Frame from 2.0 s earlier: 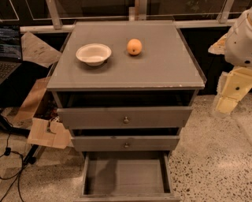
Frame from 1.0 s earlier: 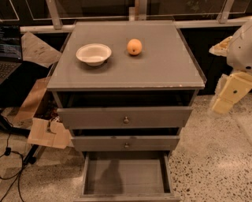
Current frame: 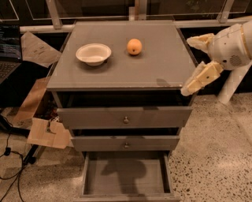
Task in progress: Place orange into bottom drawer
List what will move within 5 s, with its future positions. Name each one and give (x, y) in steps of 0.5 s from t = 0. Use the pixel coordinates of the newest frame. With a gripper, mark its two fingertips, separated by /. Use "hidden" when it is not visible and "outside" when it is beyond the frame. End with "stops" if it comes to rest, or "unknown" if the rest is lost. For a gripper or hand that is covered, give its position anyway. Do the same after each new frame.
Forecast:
robot gripper: (183, 93)/(187, 41) (172, 85)/(183, 41) (160, 77)/(178, 41) (158, 71)/(178, 39) (156, 66)/(179, 37) (153, 61)/(177, 35) (149, 58)/(170, 34) (143, 56)/(159, 33) (137, 56)/(152, 33) (134, 55)/(148, 33) (130, 55)/(143, 32)

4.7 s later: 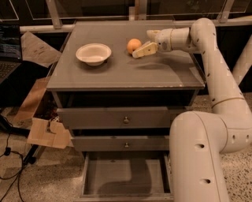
orange: (134, 47) (134, 47) (134, 47) (134, 47) (133, 47) (132, 47) (133, 46) (136, 43) (142, 40) (145, 41) (145, 47)
robot gripper: (133, 55)/(147, 32) (128, 55)/(141, 31) (127, 58)/(139, 35) (127, 60)/(138, 39) (127, 57)/(135, 41) (127, 55)/(133, 43) (128, 54)/(135, 41) (131, 51)/(138, 38) (137, 49)/(144, 34) (141, 51)/(148, 34) (143, 58)/(148, 39)

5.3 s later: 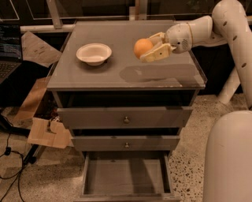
orange: (144, 49) (136, 54) (134, 59) (138, 53) (144, 59) (144, 63) (143, 74) (144, 93) (143, 107) (142, 121) (142, 126)
robot gripper: (141, 59)/(146, 40) (135, 65)/(138, 45) (133, 71)/(136, 48) (134, 69)/(139, 39) (137, 77)/(144, 45) (137, 80)/(144, 49) (135, 90)/(143, 61) (136, 107)/(145, 81) (135, 121)/(144, 95) (135, 134)/(143, 110) (134, 138)/(143, 115)

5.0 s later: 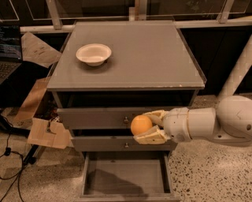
orange: (142, 126) (142, 137) (143, 155) (143, 163) (143, 166) (143, 167) (142, 166) (142, 164) (141, 164) (140, 165) (141, 167)
robot gripper: (134, 138)/(143, 115) (134, 149)/(143, 127) (135, 165)/(144, 146) (136, 172)/(145, 156) (136, 175)/(145, 159) (136, 175)/(145, 160) (135, 174)/(144, 159) (135, 171)/(144, 158) (135, 170)/(143, 159) (134, 171)/(142, 160) (135, 172)/(143, 163)

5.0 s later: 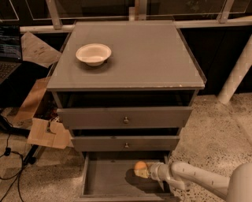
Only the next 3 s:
orange: (141, 167) (141, 169) (140, 171) (140, 174) (140, 175) stops
robot gripper: (135, 172)/(143, 163) (135, 174)/(143, 165) (134, 176)/(142, 167) (135, 178)/(142, 170) stops

